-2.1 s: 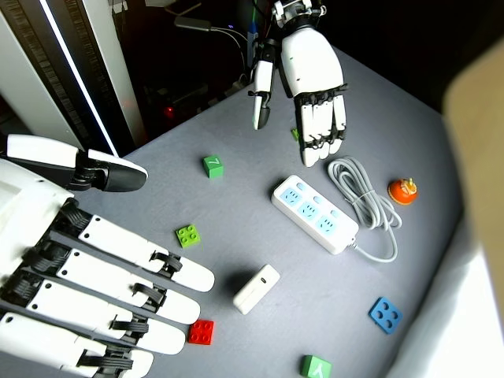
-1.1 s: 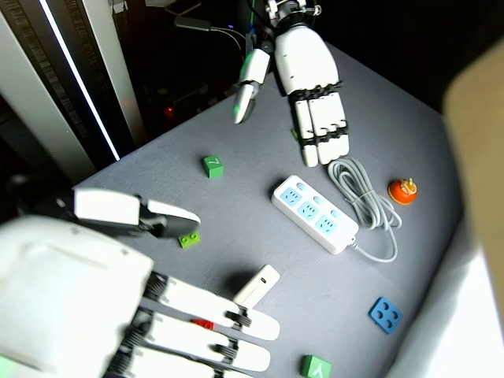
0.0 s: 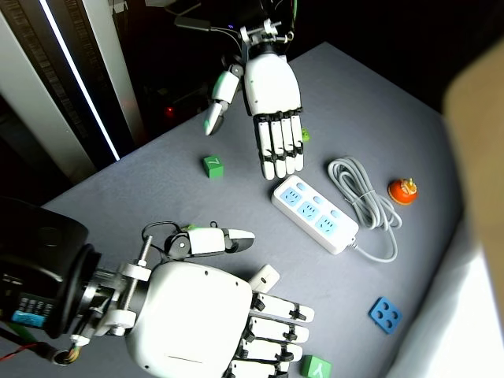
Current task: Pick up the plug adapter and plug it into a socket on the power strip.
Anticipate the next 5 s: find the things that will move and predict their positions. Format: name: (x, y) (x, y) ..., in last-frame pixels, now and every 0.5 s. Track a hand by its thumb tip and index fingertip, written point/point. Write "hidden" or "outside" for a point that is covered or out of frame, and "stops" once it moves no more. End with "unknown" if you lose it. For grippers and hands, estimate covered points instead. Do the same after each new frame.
left robot hand: (253, 238)/(312, 315) (249, 244)/(311, 314) (244, 250)/(310, 313) (240, 257)/(309, 312) (241, 263)/(307, 316) (243, 266)/(307, 316) (245, 262)/(309, 308) (246, 258)/(311, 303) (249, 260)/(314, 306) (250, 262)/(315, 308) (249, 270)/(305, 306)
right robot hand: (208, 134)/(269, 178) (212, 144)/(274, 185) (217, 154)/(278, 191) (221, 164)/(282, 198) (216, 162)/(276, 197) stops

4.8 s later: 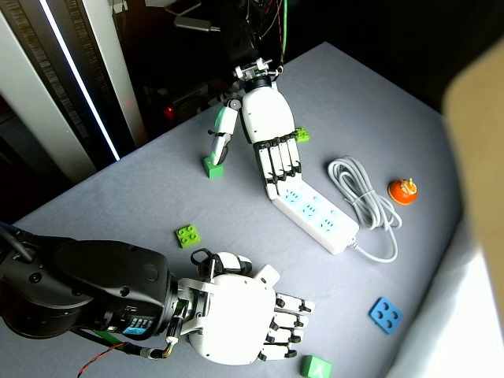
white plug adapter: (257, 289) (257, 289) (254, 287) (280, 280) (306, 272) hidden hidden hidden hidden hidden (340, 235)
left robot hand: (250, 265)/(313, 307) (248, 277)/(295, 304) (245, 282)/(269, 296) (270, 274)/(295, 288) (295, 265)/(321, 280) (304, 236)/(329, 250) (313, 206)/(337, 219) (326, 196)/(349, 208) (341, 198)/(364, 211) (345, 204)/(368, 217) (338, 218)/(361, 233)

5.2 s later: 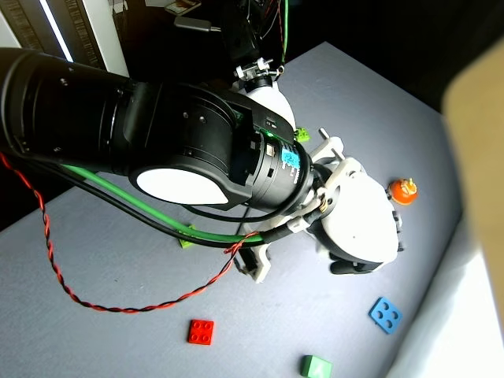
white plug adapter: (340, 235) (350, 230) (361, 225) (370, 217) hidden hidden hidden hidden hidden hidden hidden
left robot hand: (335, 224)/(358, 239) (344, 219)/(369, 233) (354, 214)/(379, 227) (360, 209)/(385, 222) (347, 215)/(369, 229) (333, 209)/(354, 223) (327, 215)/(347, 229) stops

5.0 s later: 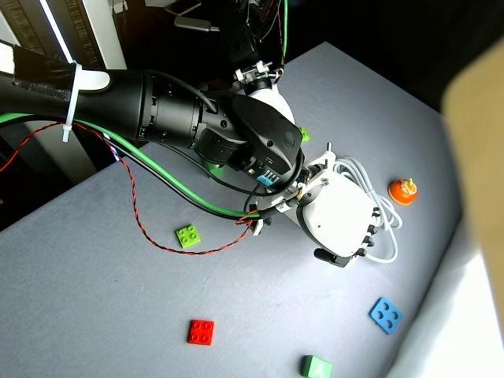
left robot hand: (325, 217)/(345, 231) (325, 217)/(345, 231) (325, 216)/(344, 230) (325, 216)/(344, 230) (324, 215)/(342, 229) (324, 215)/(342, 228) (324, 215)/(342, 228) (324, 215)/(341, 229) (324, 213)/(349, 229) (325, 209)/(363, 227) (329, 204)/(376, 226)

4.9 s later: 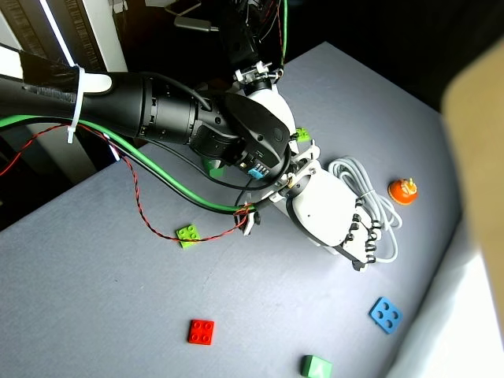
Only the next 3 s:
left robot hand: (326, 206)/(373, 227) (340, 197)/(388, 225) (346, 206)/(399, 241) (310, 192)/(364, 223) (265, 179)/(318, 209) (220, 180)/(252, 205) (205, 189)/(225, 206)
right robot hand: (216, 167)/(273, 198) (216, 167)/(273, 198) (232, 168)/(287, 200) (253, 161)/(308, 193) (276, 155)/(321, 181) (300, 151)/(323, 155) (315, 147)/(333, 132)

